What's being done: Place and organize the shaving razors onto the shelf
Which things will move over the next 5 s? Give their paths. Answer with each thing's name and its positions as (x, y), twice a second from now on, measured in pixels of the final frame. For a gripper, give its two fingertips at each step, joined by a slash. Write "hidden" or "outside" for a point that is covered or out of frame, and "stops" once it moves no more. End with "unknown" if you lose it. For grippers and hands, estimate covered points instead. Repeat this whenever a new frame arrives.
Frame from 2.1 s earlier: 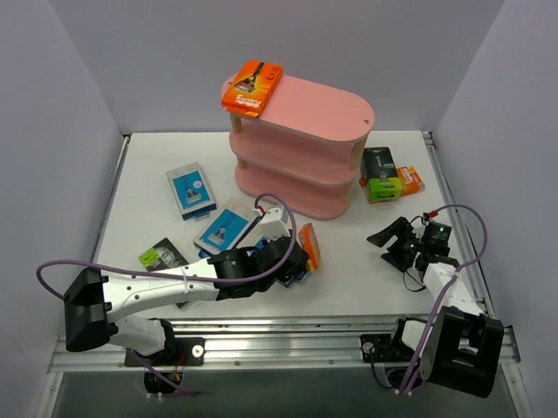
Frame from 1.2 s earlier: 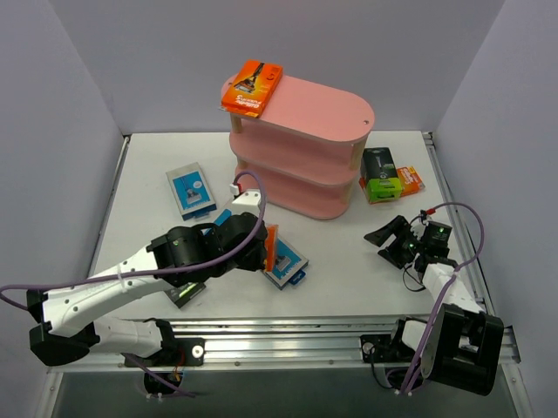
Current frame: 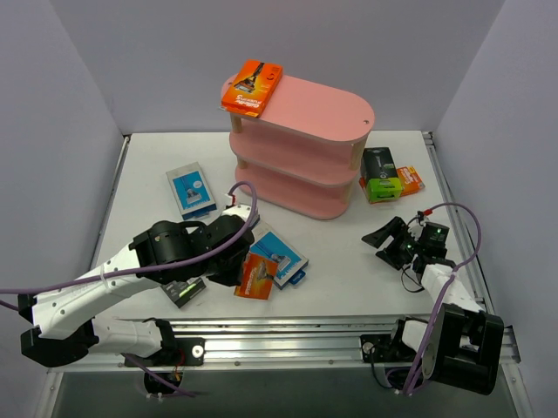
orange razor box: (256, 277) (262, 290) (252, 299) (253, 303) (256, 305) (256, 304) (256, 304) (263, 285) (277, 246) (285, 220) (310, 150)
robot's left gripper: (242, 277)/(242, 277) (245, 287)/(245, 287) (246, 297)/(246, 297) (246, 299)/(246, 299) (246, 299)/(248, 300) (246, 299)/(250, 301) (248, 299)/(248, 299) (258, 278)/(259, 278) (265, 247)/(265, 247) (264, 226)/(264, 226) (294, 164)/(295, 164)

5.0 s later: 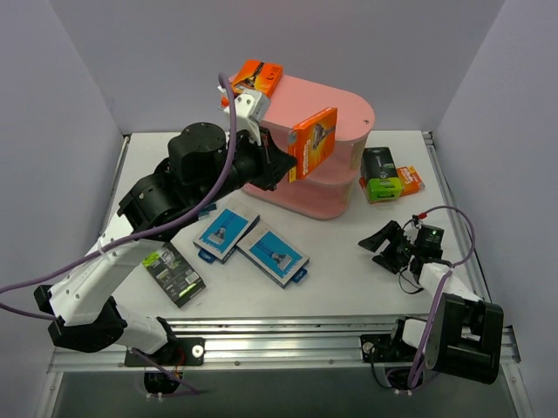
orange razor box: (312, 144) (311, 116) (319, 110) (314, 110) (303, 109) (298, 107) (297, 106) (296, 105) (293, 102) stops
robot's left gripper: (296, 160)/(296, 160) (300, 122)/(300, 122) (304, 129)/(304, 129) (298, 134)/(298, 134) (292, 136)/(292, 136) (290, 135)/(290, 135) (290, 134)/(290, 134) (290, 133)/(290, 133) (286, 128)/(286, 128) (285, 125)/(285, 125) (284, 124)/(284, 124)

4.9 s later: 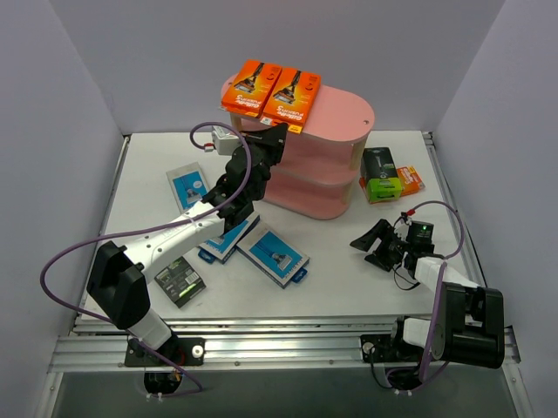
robot's left gripper: (284, 124)/(284, 124) (283, 124)/(283, 123) (282, 123)/(282, 123) (282, 123)/(282, 122) (281, 126)/(282, 122) (280, 130)/(282, 122) (278, 132)/(282, 121) (279, 129)/(284, 118) (279, 131)/(288, 117) (277, 125)/(286, 112) (238, 146)/(242, 145)

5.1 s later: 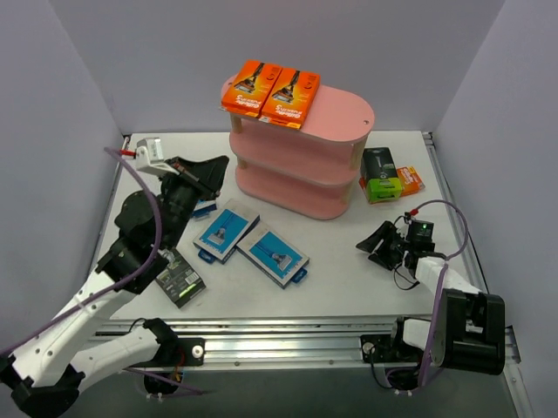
orange razor box: (392, 184) (392, 184) (392, 184) (392, 184) (392, 184) (391, 184) (386, 182) (385, 186) (386, 196) (385, 210) (366, 227)
robot's left gripper: (227, 156)/(228, 156) (213, 193)/(239, 195) (208, 210)/(235, 216) (208, 212)/(237, 220) (210, 213)/(239, 221) (212, 215)/(241, 223) (213, 215)/(241, 223) (215, 214)/(243, 224) (218, 217)/(246, 227) stops
robot's right gripper: (357, 246)/(366, 254) (381, 208)/(391, 218) (401, 162)/(415, 176) (420, 152)/(426, 160) (412, 163)/(418, 169) (412, 172)/(417, 176) (411, 177)/(411, 177) (411, 189)/(411, 189) (419, 199)/(419, 199) (408, 217)/(408, 217) (393, 233)/(394, 233)

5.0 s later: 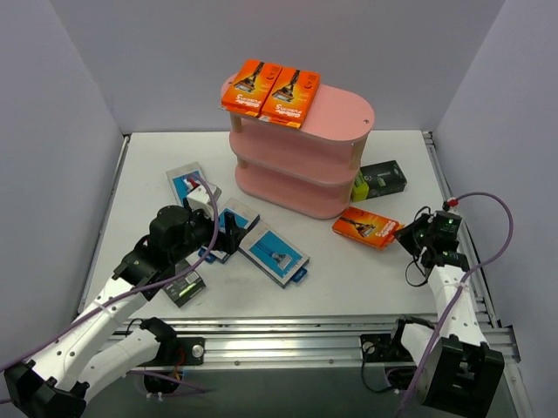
orange razor box: (366, 227) (351, 235) (353, 244) (353, 244) (351, 244) (349, 245) (339, 248) (319, 250) (308, 250) (299, 249) (297, 249)
blue razor pack: (274, 254) (274, 254) (274, 254) (274, 254) (275, 254) (278, 252) (288, 244) (281, 239) (276, 235) (268, 232) (268, 233)
robot's left gripper: (221, 220)/(247, 231) (220, 221)/(247, 232) (221, 221)/(247, 232) (238, 240)/(263, 244) (246, 265)/(271, 266) (259, 263)/(282, 263) (269, 246)/(292, 245) (264, 226)/(287, 223) (251, 225)/(275, 222) (257, 259)/(279, 255) (262, 282)/(278, 275)
robot's right gripper: (393, 233)/(394, 233) (367, 240)/(377, 248) (361, 240)/(372, 249) (364, 227)/(383, 239) (359, 236)/(377, 247) (347, 239)/(364, 249) (334, 248)/(351, 257) (312, 256)/(329, 263) (300, 258)/(315, 266) (289, 262)/(305, 269) (306, 250)/(319, 257)

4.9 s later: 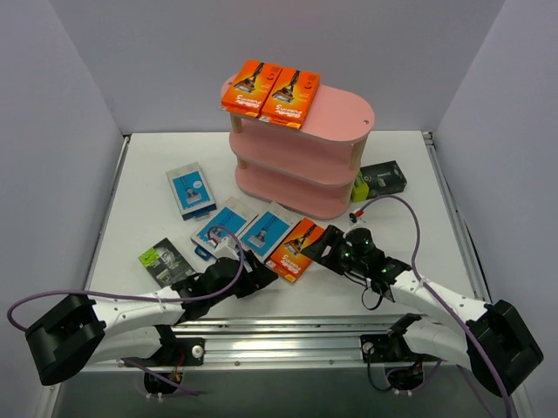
orange razor box: (296, 249) (298, 249) (299, 249) (300, 249) (300, 250) (301, 251) (307, 253) (307, 253) (293, 245) (321, 229) (341, 222)
robot's left gripper: (260, 282)/(277, 274) (271, 286)/(284, 279) (274, 280)/(285, 273) (280, 274)/(288, 267) (284, 272)/(286, 269) (284, 272)/(286, 270) (287, 269)/(289, 268) (287, 263)/(287, 263) (292, 249)/(292, 249) (316, 234)/(316, 234) (337, 220)/(337, 220)
robot's right gripper: (302, 251)/(315, 258) (323, 244)/(335, 253) (334, 240)/(345, 249) (339, 240)/(351, 249) (344, 242)/(355, 251) (347, 243)/(358, 252) (348, 243)/(359, 253) (353, 238)/(363, 248) (357, 236)/(367, 246) (362, 233)/(371, 243) (364, 233)/(374, 243)

